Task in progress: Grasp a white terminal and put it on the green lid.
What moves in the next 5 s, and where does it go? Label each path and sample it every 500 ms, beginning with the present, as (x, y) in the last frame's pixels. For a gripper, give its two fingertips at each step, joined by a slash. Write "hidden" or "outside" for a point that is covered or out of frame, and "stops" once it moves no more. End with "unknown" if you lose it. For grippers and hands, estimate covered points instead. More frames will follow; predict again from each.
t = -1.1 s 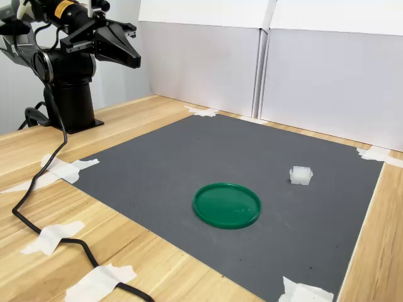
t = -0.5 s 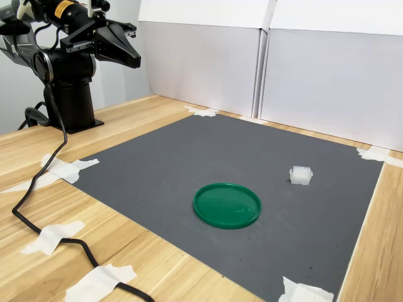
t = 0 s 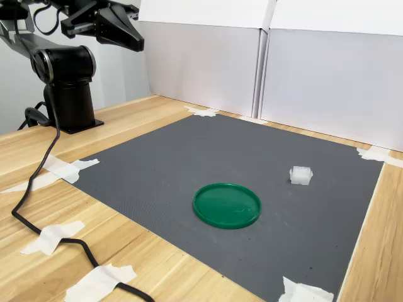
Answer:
black robot gripper: (140, 47)/(143, 45) (161, 25)/(164, 23) (186, 6)/(189, 4) (204, 20)/(209, 18) (254, 27)/(252, 24) (296, 83)/(286, 72) (308, 129)/(296, 113) (306, 172)/(295, 151) (304, 184)/(294, 162) (310, 176)/(298, 156) (309, 177)/(297, 157)

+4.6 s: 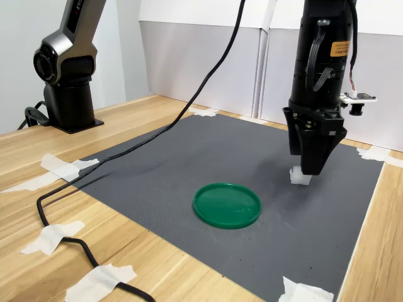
white terminal: (301, 176) (301, 176) (301, 176) (301, 176) (301, 176) hidden hidden hidden hidden (219, 192) (219, 192)
black robot gripper: (311, 174)/(298, 154) (309, 178)/(297, 158) (306, 182)/(296, 164) (303, 186)/(296, 172) (300, 174)/(295, 165) (293, 146)/(288, 140) (263, 145)/(259, 138) (223, 177)/(222, 168) (224, 192)/(222, 182) (224, 195)/(222, 179) (205, 88)/(206, 81)

